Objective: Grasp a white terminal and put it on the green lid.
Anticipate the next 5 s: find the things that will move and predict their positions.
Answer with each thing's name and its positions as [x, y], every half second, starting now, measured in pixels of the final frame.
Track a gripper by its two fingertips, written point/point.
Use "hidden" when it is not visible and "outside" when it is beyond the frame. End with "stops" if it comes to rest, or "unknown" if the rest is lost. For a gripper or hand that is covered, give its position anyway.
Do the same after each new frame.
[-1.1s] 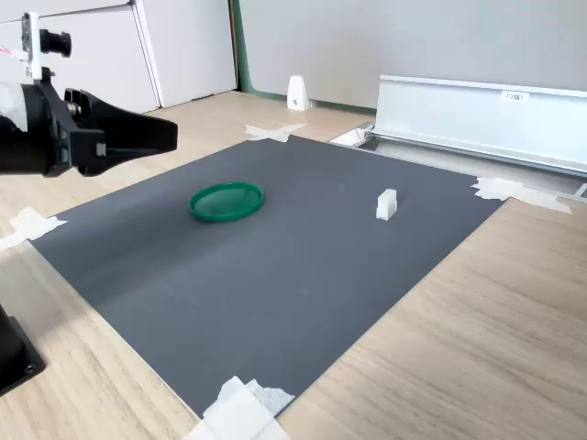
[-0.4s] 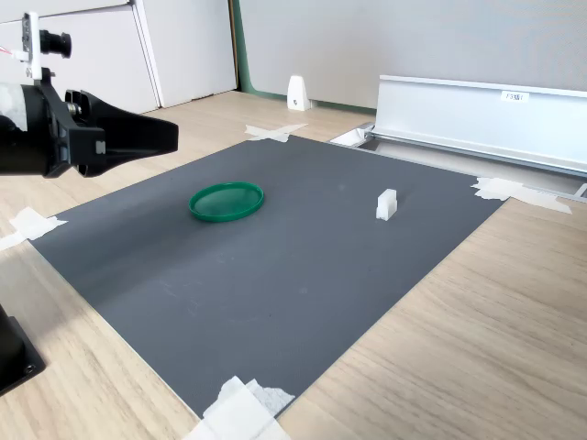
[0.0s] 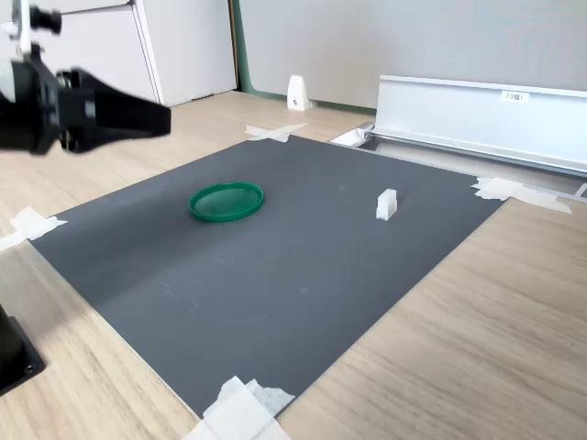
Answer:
black robot gripper: [167, 119]/[171, 122] [160, 78]/[166, 79] [161, 103]/[177, 104] [191, 123]/[238, 126] [266, 119]/[333, 124] [328, 135]/[397, 146] [353, 170]/[420, 186] [354, 187]/[419, 203] [348, 191]/[410, 207] [351, 196]/[414, 211] [353, 204]/[413, 219]

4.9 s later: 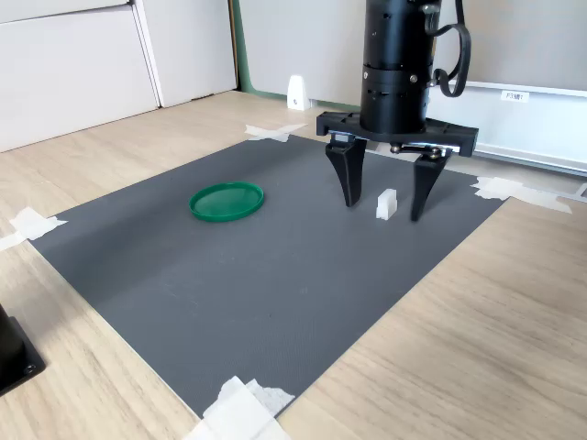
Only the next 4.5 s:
white terminal block: [387, 204] [387, 204] [371, 193] [262, 158] [233, 178] [228, 186] [227, 194] stops
black robot gripper: [352, 203]/[415, 219] [357, 204]/[402, 216] [362, 197]/[380, 201] [254, 161]/[271, 163] [224, 183]/[241, 185] [216, 186]/[241, 188] [216, 158]/[247, 160] [235, 85]/[245, 85] outside [174, 84]/[179, 87]

